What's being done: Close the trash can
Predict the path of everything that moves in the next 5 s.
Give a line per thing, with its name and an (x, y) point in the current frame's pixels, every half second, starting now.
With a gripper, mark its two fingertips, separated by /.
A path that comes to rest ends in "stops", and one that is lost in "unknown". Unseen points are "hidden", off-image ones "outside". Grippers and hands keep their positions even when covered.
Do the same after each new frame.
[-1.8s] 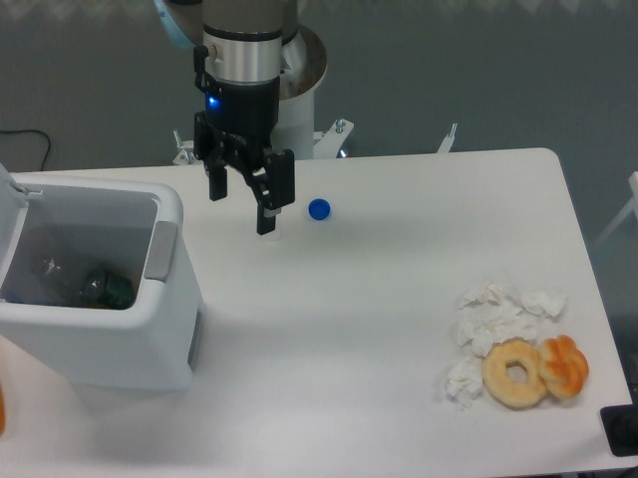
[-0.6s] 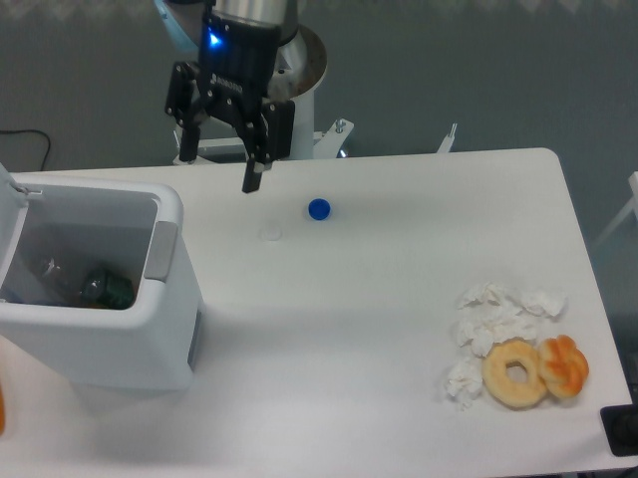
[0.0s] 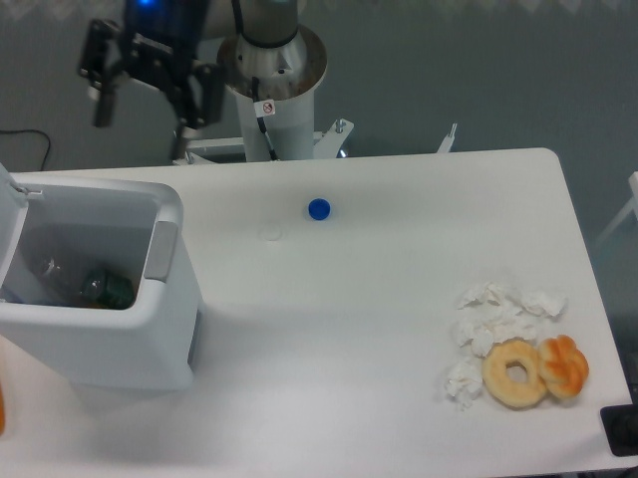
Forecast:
white trash can lid: (8, 221) (8, 221) (8, 221) (8, 221) (8, 221) (8, 221) (8, 221) (8, 214) (9, 196) (25, 218) (39, 234)
gripper: (176, 157)/(105, 127) (57, 90)/outside outside outside outside outside outside outside outside outside (46, 219)/outside

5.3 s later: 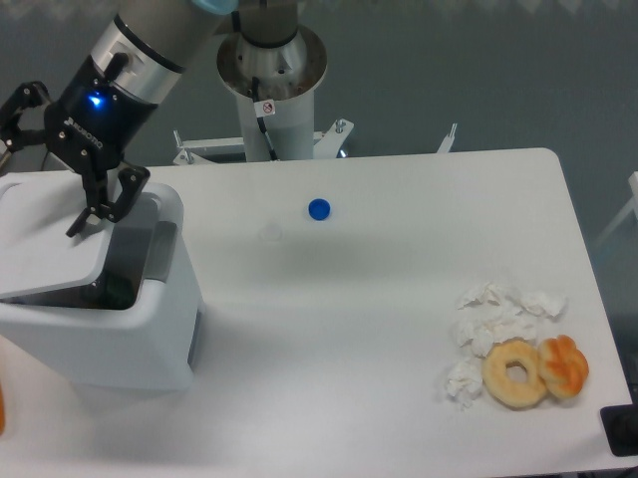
white trash can lid: (47, 238) (59, 241) (64, 243) (67, 243) stops
gripper: (70, 230)/(1, 177) (96, 241)/(28, 190) (101, 242)/(34, 192) (118, 246)/(50, 198) (126, 248)/(58, 202) (126, 249)/(59, 203) (127, 251)/(60, 205) (126, 251)/(60, 205) (127, 252)/(60, 206) (128, 250)/(61, 203) (202, 240)/(126, 201)

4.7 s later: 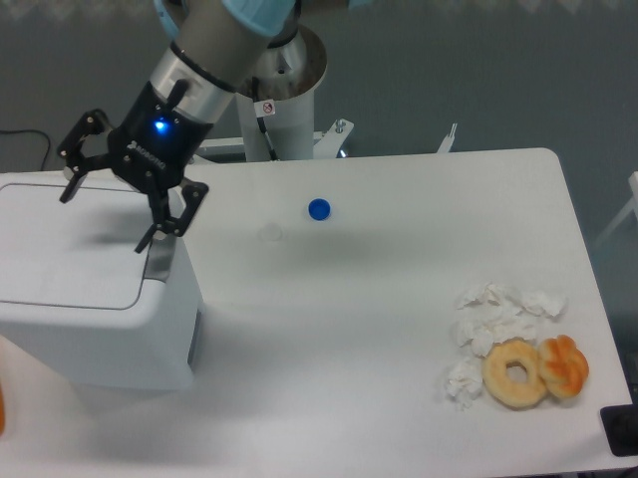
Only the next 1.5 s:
gripper: (132, 247)/(63, 200) (247, 242)/(171, 212) (341, 244)/(277, 221) (421, 238)/(359, 218)

